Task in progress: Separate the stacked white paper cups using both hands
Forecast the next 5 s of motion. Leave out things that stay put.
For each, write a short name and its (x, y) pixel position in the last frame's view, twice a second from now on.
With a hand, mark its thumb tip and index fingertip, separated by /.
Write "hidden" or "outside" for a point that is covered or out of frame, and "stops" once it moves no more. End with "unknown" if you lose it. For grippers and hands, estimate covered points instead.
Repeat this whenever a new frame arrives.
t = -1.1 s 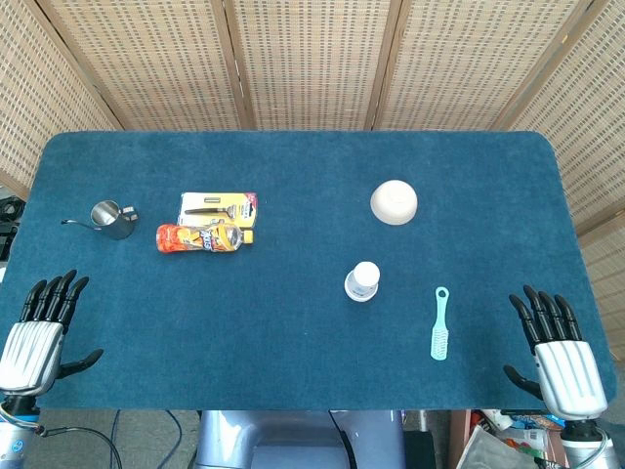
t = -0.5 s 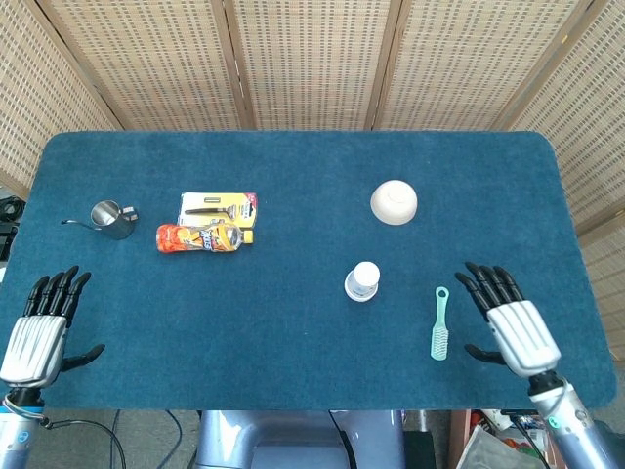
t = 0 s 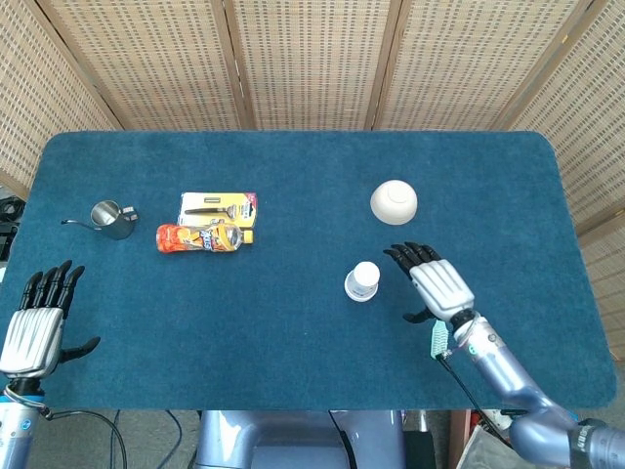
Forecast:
stack of white paper cups: (362, 281) (362, 281) (364, 287) (353, 280) (331, 271) (304, 263) (298, 254) (297, 256) (301, 257) (318, 249) (351, 245)
single white paper cup: (361, 283) (361, 283) (363, 288) (350, 282) (327, 273) (299, 265) (293, 256) (292, 258) (296, 258) (264, 260) (205, 265)
left robot hand: (100, 338)/(84, 267) (99, 336)/(82, 265) (98, 333)/(82, 262) (105, 319)/(92, 247) (152, 290)/(146, 230) (224, 260)/(225, 217) (255, 264)/(255, 240) (266, 261)/(269, 237) (271, 264)/(277, 243) (245, 259)/(250, 243) (196, 253)/(202, 242)
right robot hand: (404, 317)/(385, 251) (378, 304)/(362, 254) (372, 300)/(364, 264) (359, 294)/(356, 258) (337, 284)/(340, 249) (310, 275)/(318, 240) (302, 266)/(314, 233) (301, 268)/(312, 234) (305, 269)/(315, 235) (320, 260)/(333, 229) (350, 257)/(361, 228)

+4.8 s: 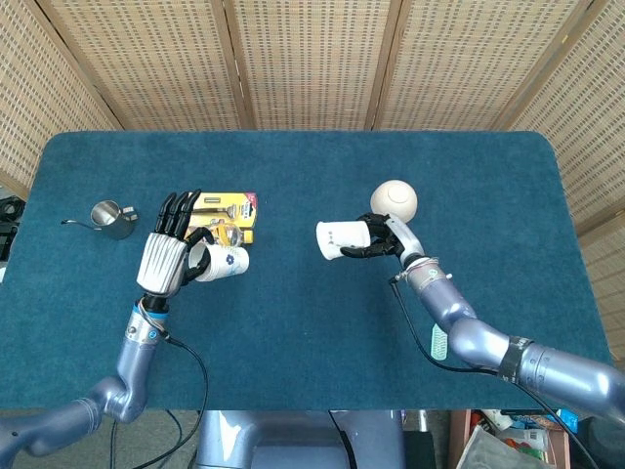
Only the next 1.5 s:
stack of white paper cups: (343, 239) (362, 254) (356, 261) (352, 265)
single white paper cup: (219, 262) (185, 269) (190, 269) (193, 269)
left robot hand: (207, 252)/(213, 240) (181, 255)/(185, 244) (148, 266)/(144, 222) (128, 273)/(119, 208)
right robot hand: (341, 250)/(355, 222) (363, 267)/(368, 238) (396, 287)/(394, 232) (415, 299)/(409, 229)

